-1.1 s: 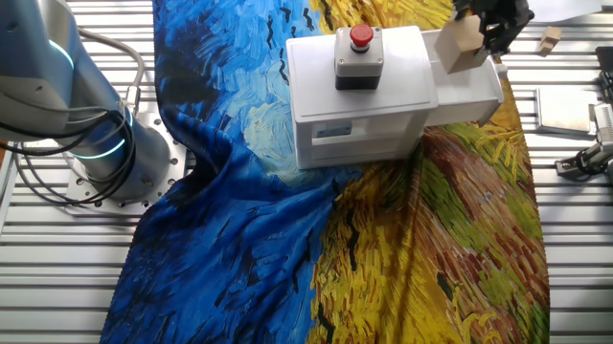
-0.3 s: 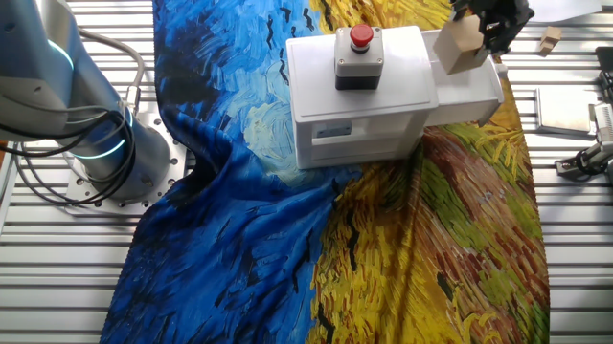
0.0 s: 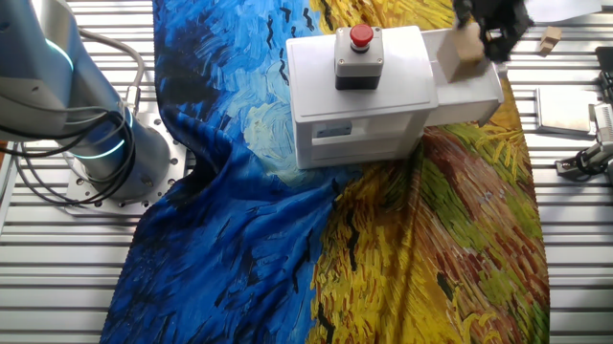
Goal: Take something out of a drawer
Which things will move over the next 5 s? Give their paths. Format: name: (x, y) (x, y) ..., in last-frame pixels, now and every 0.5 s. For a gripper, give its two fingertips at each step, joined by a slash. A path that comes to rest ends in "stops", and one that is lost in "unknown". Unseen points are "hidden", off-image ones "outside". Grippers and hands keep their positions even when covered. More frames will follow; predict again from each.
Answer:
wooden block: (463, 54) (468, 77) (472, 98) (475, 118) (475, 137) (473, 149) (470, 159) (468, 176) (469, 182) (469, 182) (465, 185)
gripper: (458, 39)/(478, 67) (466, 74)/(489, 103) (464, 85)/(490, 112) (468, 92)/(491, 121) (469, 125)/(493, 153) (463, 134)/(488, 160) (463, 141)/(486, 168) (460, 165)/(484, 192) (458, 168)/(483, 194) stops

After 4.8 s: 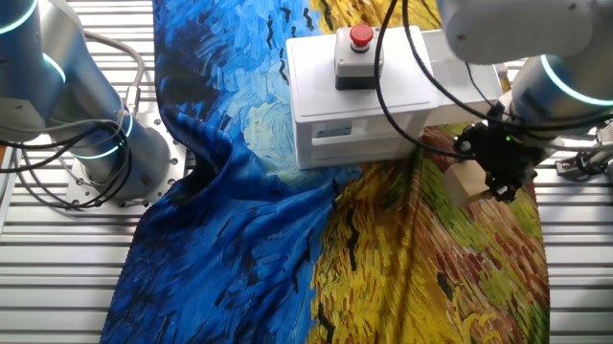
wooden block: (467, 182) (461, 191) (456, 197) (455, 199) (454, 202) stops
gripper: (460, 166)/(483, 194) (455, 178)/(477, 205) (449, 185)/(469, 211) (449, 185)/(470, 210) (446, 191)/(466, 216) (444, 193)/(464, 217) (445, 193)/(464, 218) (445, 190)/(466, 215) (446, 178)/(474, 212) (448, 170)/(471, 197) (456, 181)/(462, 188)

